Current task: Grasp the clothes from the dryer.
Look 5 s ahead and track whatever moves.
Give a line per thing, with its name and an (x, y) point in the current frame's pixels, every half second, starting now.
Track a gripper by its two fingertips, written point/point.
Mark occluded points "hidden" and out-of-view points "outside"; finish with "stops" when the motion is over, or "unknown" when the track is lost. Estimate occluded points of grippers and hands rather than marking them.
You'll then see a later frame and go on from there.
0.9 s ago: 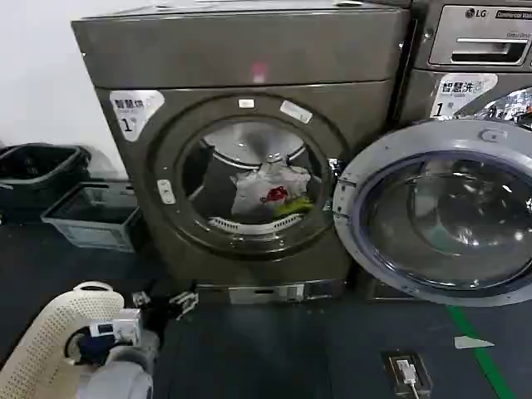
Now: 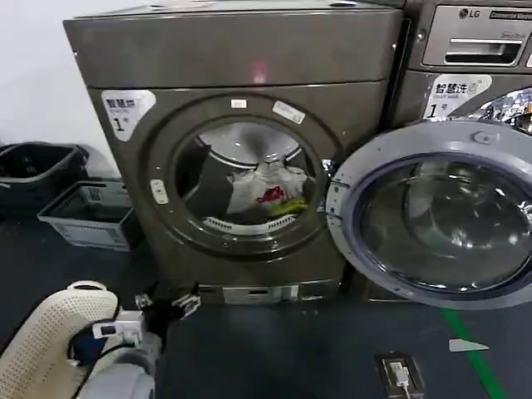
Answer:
white garment with red and yellow print: (268, 194) (254, 194) (244, 195) (238, 196) (238, 202) (238, 207) (237, 214) (234, 224) (234, 237) (234, 250) (230, 265)
robot's left gripper: (173, 270)/(205, 270) (175, 272)/(206, 272) (177, 271)/(208, 272) (175, 272)/(207, 273) (178, 269)/(209, 271) (183, 270)/(214, 272) (183, 272)/(214, 274) (186, 273)/(216, 275) (187, 274)/(218, 275) (188, 275)/(218, 277) (195, 268)/(225, 272)

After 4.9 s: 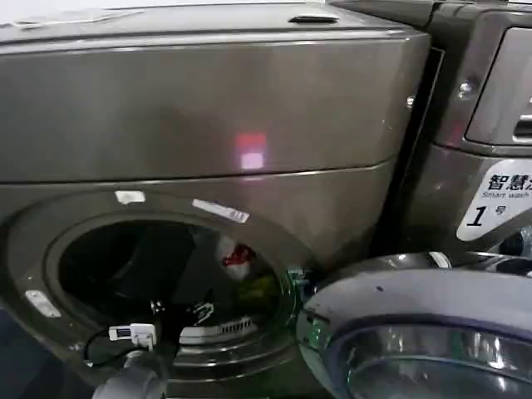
robot's left gripper: (193, 272)/(223, 276) (212, 257)/(238, 270) (237, 245)/(248, 271) (252, 246)/(254, 275) (258, 258)/(258, 286) (259, 269)/(260, 297) (264, 287)/(264, 287) (265, 291)/(265, 291) (269, 274)/(269, 274) (264, 218)/(264, 218) (240, 184)/(240, 184)

